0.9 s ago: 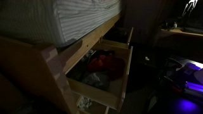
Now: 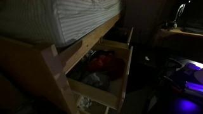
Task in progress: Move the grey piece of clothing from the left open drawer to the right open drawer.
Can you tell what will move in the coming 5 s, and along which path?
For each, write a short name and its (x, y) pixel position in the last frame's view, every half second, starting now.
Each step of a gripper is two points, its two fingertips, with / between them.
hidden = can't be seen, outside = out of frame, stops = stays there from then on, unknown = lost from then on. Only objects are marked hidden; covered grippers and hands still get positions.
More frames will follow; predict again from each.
black robot gripper: (174, 23)/(177, 24) (155, 37)/(160, 39) (145, 47)/(149, 51) (133, 57)/(137, 63) (125, 65)/(128, 71) (121, 69)/(122, 76) (112, 68)/(115, 76) (109, 73)/(112, 80) (104, 76)/(108, 83) (99, 79)/(103, 85) (100, 80)/(102, 81)

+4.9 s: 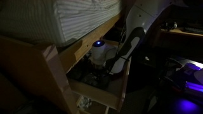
grey piece of clothing: (96, 81) (101, 78) (108, 65) (111, 48) (121, 31) (134, 16) (140, 12) (134, 20) (127, 29) (122, 35) (119, 38)
black robot gripper: (100, 81)/(101, 83) (103, 71)/(104, 72) (109, 53)/(111, 53) (115, 35)/(117, 35) (125, 18)/(127, 18) (140, 4)/(142, 4) (144, 1)/(146, 1) (138, 11)/(140, 11) (130, 23)/(132, 23) (124, 30)/(126, 30) (120, 31)/(124, 32)

